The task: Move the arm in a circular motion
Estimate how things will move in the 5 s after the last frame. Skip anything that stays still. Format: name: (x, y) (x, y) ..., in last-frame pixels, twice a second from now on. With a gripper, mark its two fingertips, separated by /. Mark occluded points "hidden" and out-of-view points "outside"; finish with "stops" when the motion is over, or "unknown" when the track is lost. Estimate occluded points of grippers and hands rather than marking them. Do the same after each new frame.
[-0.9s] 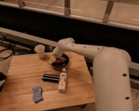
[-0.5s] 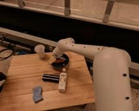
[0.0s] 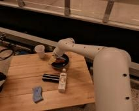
robot's right gripper: (48, 64)/(54, 53) (48, 64)/(54, 53) (48, 64)/(54, 53) (49, 64)/(52, 57) (53, 62)/(53, 61) (53, 63)/(53, 62) (51, 64)/(52, 63) (52, 65)/(52, 64) (53, 65)/(53, 65) (53, 66)/(53, 65) (54, 65)/(55, 64)

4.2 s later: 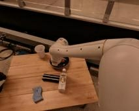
robot's right gripper: (53, 65)/(54, 64) (54, 65)/(54, 65) (54, 65)/(55, 65) (55, 65)/(55, 64) (58, 63)/(58, 62) (63, 64)/(63, 63) (61, 67)/(61, 66) (59, 67)/(60, 66) (59, 67)/(59, 66) (59, 67)/(59, 66) (60, 66)/(60, 65)

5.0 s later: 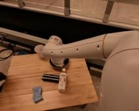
robot's right gripper: (60, 66)/(60, 65) (71, 60)/(71, 59) (74, 55)/(75, 54) (67, 59)/(68, 58) (62, 63)/(62, 62) (61, 64)/(61, 63) (60, 63)/(60, 62) (62, 63)/(62, 62) (65, 56)/(65, 55) (64, 54)/(64, 53) (69, 52)/(69, 51)

